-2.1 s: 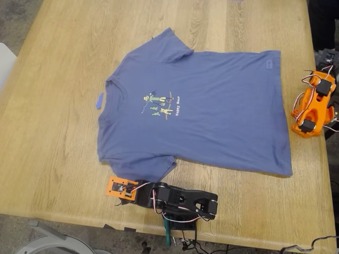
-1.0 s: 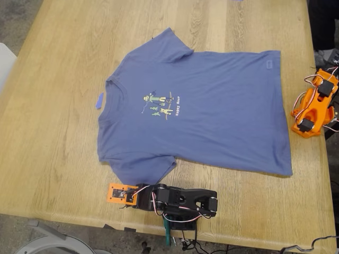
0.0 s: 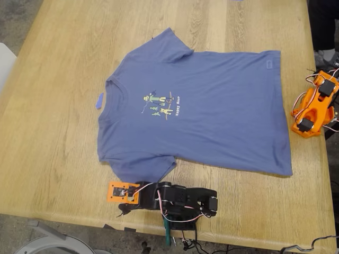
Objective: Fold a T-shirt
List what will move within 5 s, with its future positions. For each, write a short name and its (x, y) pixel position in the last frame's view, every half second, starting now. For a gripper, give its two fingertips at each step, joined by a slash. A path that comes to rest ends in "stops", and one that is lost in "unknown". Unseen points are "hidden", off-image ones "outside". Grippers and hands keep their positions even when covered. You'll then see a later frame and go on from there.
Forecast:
left gripper: (122, 213)/(124, 204) (121, 203)/(124, 188) (121, 183)/(128, 167) (119, 167)/(130, 152) (115, 159)/(127, 146) (112, 151)/(125, 139) (111, 141)/(124, 130) (108, 137)/(122, 126) (102, 136)/(118, 125) (92, 131)/(110, 121) (95, 135)/(111, 124)
right gripper: (314, 73)/(319, 71) (307, 63)/(315, 63) (298, 60)/(310, 58) (284, 63)/(297, 54) (266, 75)/(274, 63) (255, 92)/(259, 78) (249, 108)/(250, 93) (238, 120)/(238, 104) (234, 127)/(232, 112) (232, 132)/(230, 116) (232, 132)/(230, 117)

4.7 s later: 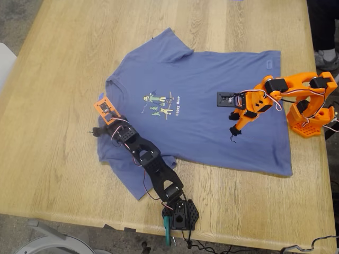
left gripper: (93, 132)/(110, 122) (96, 136)/(111, 125) (97, 131)/(106, 125) (99, 129)/(104, 125) (100, 129)/(104, 125) (101, 129)/(105, 125) (101, 129)/(105, 126) (102, 130)/(106, 126) (102, 130)/(106, 126) (104, 130)/(108, 127) (108, 131)/(111, 128)
right gripper: (232, 133)/(229, 117) (232, 132)/(230, 116) (230, 136)/(229, 121) (231, 140)/(229, 125) (229, 142)/(228, 128) (225, 141)/(225, 127) (220, 140)/(220, 127) (215, 140)/(214, 127) (208, 138)/(207, 125) (205, 139)/(205, 126) (202, 140)/(202, 127)

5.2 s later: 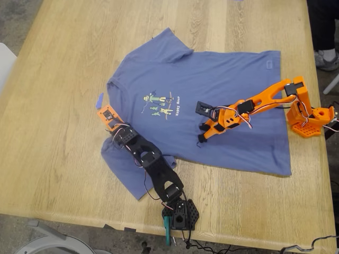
blue T-shirt: (193, 112) (193, 112) (193, 112) (194, 113) (195, 112) (197, 112) (200, 111) (203, 108) (206, 106) (210, 104) (214, 102)
left gripper: (110, 132)/(113, 128) (113, 133)/(117, 129) (118, 133)/(121, 129) (122, 133)/(126, 129) (127, 131)/(130, 128) (137, 121)/(141, 119) (147, 119)/(151, 117) (158, 118)/(162, 117) (168, 117)/(173, 116) (186, 115)/(191, 115) (204, 112)/(208, 113)
right gripper: (200, 140)/(200, 128) (196, 141)/(197, 128) (193, 140)/(194, 129) (190, 140)/(192, 130) (191, 137)/(193, 131) (189, 135)/(190, 129) (189, 134)/(190, 129) (193, 127)/(194, 122) (198, 121)/(198, 116) (204, 110)/(204, 105) (210, 99)/(209, 94)

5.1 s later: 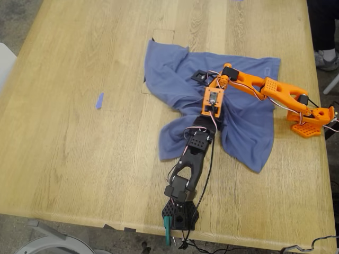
blue T-shirt: (215, 102) (219, 100) (223, 98) stops
left gripper: (207, 112)/(212, 113) (225, 112)/(229, 114) (242, 108)/(246, 110) (250, 110)/(254, 113) (255, 115)/(260, 118) (256, 117)/(260, 120) (254, 117)/(259, 121) (253, 119)/(258, 122) (252, 116)/(256, 119) (249, 114)/(253, 118) (247, 113)/(251, 118)
right gripper: (211, 96)/(210, 92) (214, 92)/(212, 88) (216, 86)/(214, 82) (217, 83)/(215, 79) (218, 81)/(217, 77) (218, 81)/(217, 77) (218, 82)/(216, 78) stops

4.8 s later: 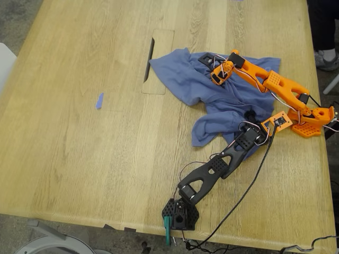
blue T-shirt: (224, 96) (223, 96) (223, 95) (222, 95) (218, 95) (214, 92) (211, 88) (208, 87) (207, 85) (206, 83) (206, 81)
left gripper: (249, 113)/(253, 117) (244, 115)/(249, 118) (239, 117)/(244, 120) (236, 114)/(241, 118) (229, 108)/(234, 111) (219, 99)/(224, 102) (211, 91)/(217, 94) (207, 87)/(213, 90) (203, 85)/(210, 88) (201, 80)/(207, 83) (198, 76)/(204, 79)
right gripper: (216, 83)/(214, 79) (216, 83)/(214, 79) (216, 83)/(214, 79) (215, 83)/(214, 79) (212, 80)/(211, 76) (209, 74)/(208, 70) (208, 69)/(208, 65) (214, 61)/(214, 56) (217, 53)/(218, 49) (219, 42)/(221, 37) (222, 31)/(223, 26)

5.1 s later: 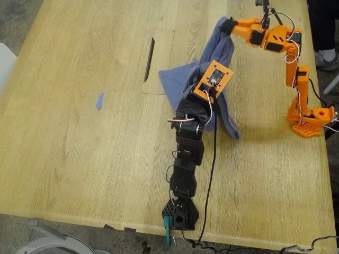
blue T-shirt: (206, 80) (209, 73) (215, 71) (223, 74) (238, 83) (253, 102) (266, 111) (265, 125) (256, 135) (248, 140) (241, 147)
left gripper: (197, 75)/(204, 78) (191, 60)/(200, 64) (189, 59)/(202, 64) (193, 65)/(209, 76) (203, 75)/(220, 91) (224, 90)/(238, 110) (246, 105)/(252, 128) (256, 117)/(259, 140) (254, 124)/(257, 144) (248, 128)/(251, 145) (239, 135)/(243, 147)
right gripper: (222, 29)/(224, 23) (232, 19)/(235, 12) (243, 13)/(247, 7) (259, 13)/(264, 7) (277, 20)/(283, 13) (292, 42)/(295, 34) (301, 54)/(303, 44) (298, 68)/(298, 59) (288, 83)/(287, 74) (279, 89)/(278, 81) (271, 98)/(271, 90)

